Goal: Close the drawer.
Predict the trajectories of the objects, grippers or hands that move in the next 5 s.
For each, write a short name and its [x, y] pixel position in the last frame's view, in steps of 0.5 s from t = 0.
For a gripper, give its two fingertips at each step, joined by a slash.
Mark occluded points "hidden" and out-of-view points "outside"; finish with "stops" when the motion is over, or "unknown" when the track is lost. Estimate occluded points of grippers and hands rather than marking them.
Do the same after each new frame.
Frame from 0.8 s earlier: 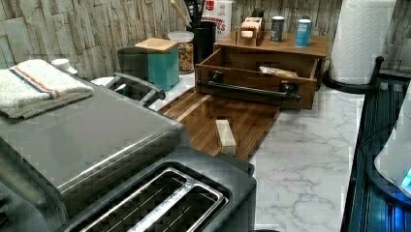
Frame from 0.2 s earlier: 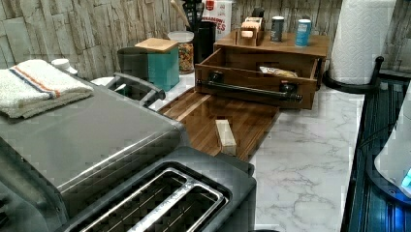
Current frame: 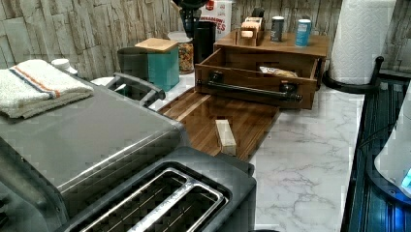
wooden drawer with black handle: [259, 77] [259, 77] [259, 77] [259, 77] [259, 77] [259, 77] [259, 77] [265, 69] [269, 61] [271, 58] [271, 58]
black robot gripper: [189, 37]/[192, 35] [206, 62]/[208, 60] [217, 83]/[219, 80] [221, 98]/[223, 95] [226, 108]/[228, 106] [233, 112]/[235, 108] [240, 111]/[241, 108] [246, 100]/[248, 96] [254, 86]/[256, 83] [254, 79]/[255, 76] [253, 78]/[254, 75]

